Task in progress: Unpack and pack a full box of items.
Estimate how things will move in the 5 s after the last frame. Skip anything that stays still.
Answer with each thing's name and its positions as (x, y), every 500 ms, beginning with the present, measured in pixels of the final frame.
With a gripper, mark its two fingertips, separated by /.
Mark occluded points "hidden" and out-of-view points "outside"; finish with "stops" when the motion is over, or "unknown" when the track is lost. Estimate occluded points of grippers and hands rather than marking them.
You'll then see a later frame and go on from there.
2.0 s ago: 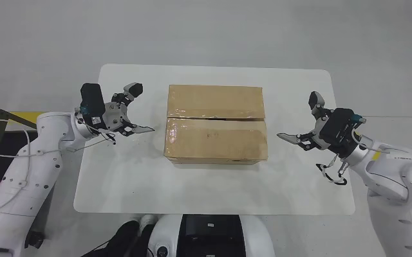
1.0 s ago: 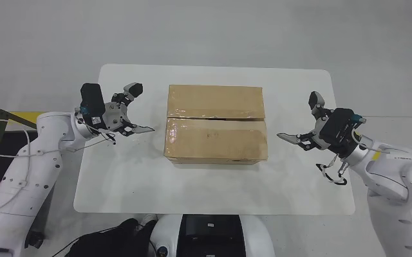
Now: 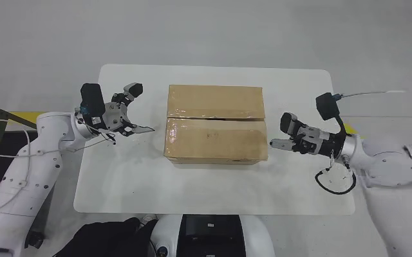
cardboard box: (216, 124) (216, 124) (216, 124) (216, 124) (215, 125) (214, 125) (214, 125) (214, 126) (213, 128) (213, 131) (213, 132)
robot's right gripper: (271, 145)/(278, 119) (277, 142)/(277, 123) (274, 143)/(272, 131) (269, 135)/(263, 132) (280, 132)/(264, 132) (284, 130)/(267, 132) (276, 124)/(261, 129) (288, 124)/(263, 127) (298, 149)/(260, 150) (277, 182)/(251, 180) (269, 187)/(251, 188)

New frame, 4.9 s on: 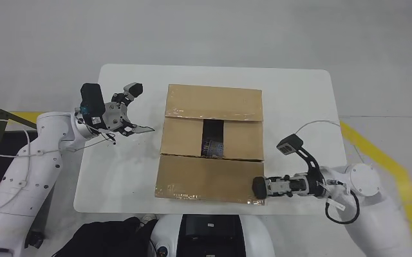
robot's left gripper: (141, 84)/(154, 132) (141, 84)/(154, 132) (141, 84)/(154, 132) (141, 84)/(154, 132) (141, 84)/(154, 132) (141, 84)/(154, 132) (143, 82)/(157, 130) (135, 79)/(146, 117) (151, 88)/(147, 115) (156, 92)/(141, 100) (157, 93)/(134, 92)
robot's right gripper: (272, 187)/(251, 188) (263, 181)/(248, 185) (262, 166)/(250, 172) (270, 167)/(252, 172) (309, 151)/(276, 145) (339, 138)/(303, 133) stops

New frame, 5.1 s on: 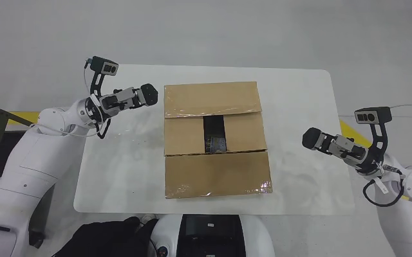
robot's left gripper: (157, 93)/(134, 92) (160, 101)/(137, 97) (174, 131)/(154, 121) (171, 132)/(157, 116) (168, 125)/(154, 106) (171, 110)/(149, 92) (169, 87)/(146, 68) (171, 70)/(154, 51) (170, 61)/(170, 46) (165, 59)/(176, 45) (169, 71)/(185, 59)

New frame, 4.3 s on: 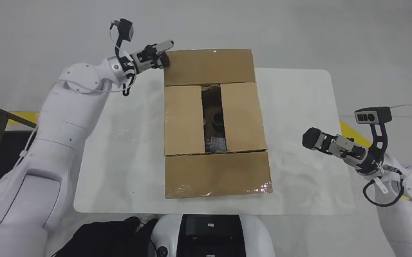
robot's left gripper: (167, 58)/(172, 43) (168, 67)/(184, 55) (168, 73)/(185, 62) (167, 64)/(184, 53) (161, 58)/(175, 52) (157, 90)/(167, 92) (149, 111)/(157, 116) stops
robot's right gripper: (339, 138)/(303, 133) (339, 138)/(303, 133) (339, 138)/(303, 133) (339, 138)/(303, 133) (339, 138)/(303, 133) (339, 138)/(303, 133) (339, 138)/(303, 133) (339, 138)/(303, 133) (339, 138)/(303, 133) (300, 122)/(273, 126) (275, 116)/(257, 124)

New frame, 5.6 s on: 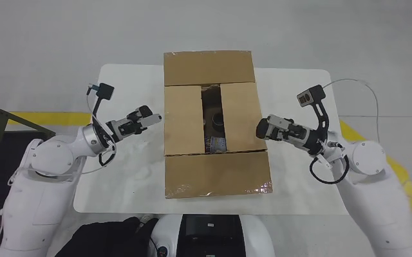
robot's left gripper: (151, 113)/(160, 118) (134, 104)/(138, 106) (124, 103)/(126, 104) (128, 101)/(130, 102) (127, 97)/(128, 98) (117, 86)/(116, 89) (125, 82)/(122, 84) (133, 81)/(125, 78) (131, 93)/(127, 85) (138, 105)/(139, 96) (151, 107)/(156, 97)
robot's right gripper: (271, 118)/(255, 125) (211, 110)/(214, 119) (191, 118)/(201, 131) (189, 123)/(198, 136) (186, 112)/(186, 118) (150, 126)/(156, 122) (128, 146)/(140, 137) (126, 153)/(138, 145) (160, 114)/(167, 111) (198, 105)/(201, 104) (208, 109)/(210, 107)

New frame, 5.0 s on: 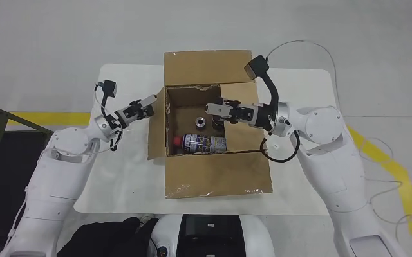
robot's left gripper: (151, 107)/(156, 97) (145, 99)/(148, 93) (158, 87)/(165, 84) (185, 89)/(197, 80) (185, 89)/(197, 80) (206, 95)/(219, 83) (216, 105)/(236, 95) (225, 101)/(242, 92) (230, 86)/(238, 73) (241, 78)/(246, 63) (248, 79)/(253, 64)
robot's right gripper: (208, 109)/(210, 107) (212, 110)/(212, 109) (239, 121)/(233, 120) (259, 138)/(251, 137) (259, 138)/(251, 137) (259, 138)/(251, 137) (259, 138)/(251, 137) (259, 138)/(251, 137) (259, 138)/(251, 137) (246, 164)/(240, 158) (233, 155)/(242, 149)

